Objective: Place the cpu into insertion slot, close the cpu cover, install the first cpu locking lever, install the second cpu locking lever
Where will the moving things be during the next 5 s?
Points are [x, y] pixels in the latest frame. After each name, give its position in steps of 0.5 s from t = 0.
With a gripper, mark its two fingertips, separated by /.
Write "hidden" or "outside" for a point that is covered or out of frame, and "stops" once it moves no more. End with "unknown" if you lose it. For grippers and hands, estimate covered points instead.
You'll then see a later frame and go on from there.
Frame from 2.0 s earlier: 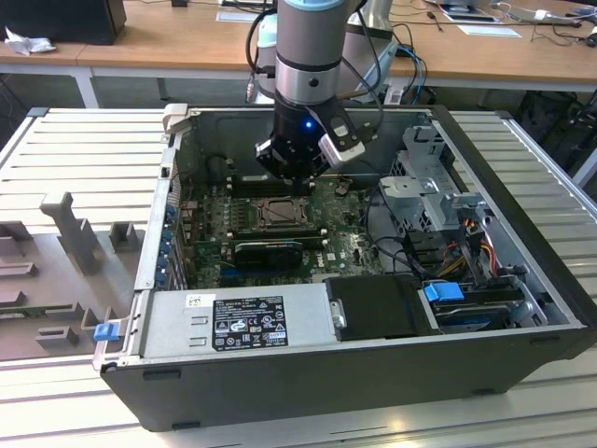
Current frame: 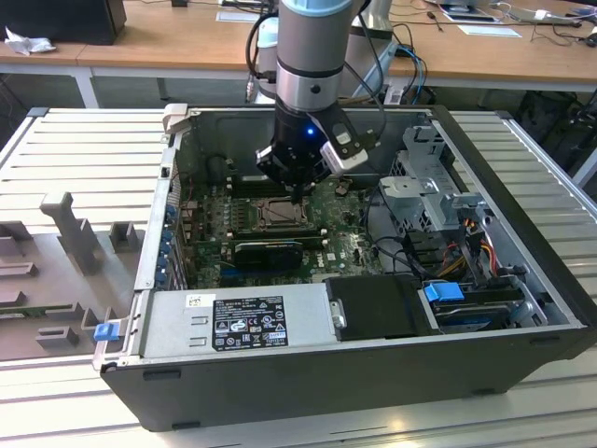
gripper: [296, 201]/[296, 201] [297, 205]/[297, 205] [296, 207]/[296, 207] [294, 213]/[294, 213] [289, 216]/[289, 216] [283, 218]/[283, 218] [273, 219]/[273, 220] [268, 220]/[268, 220] [268, 223]/[267, 223] [266, 225]/[266, 225] [263, 225]/[263, 225]

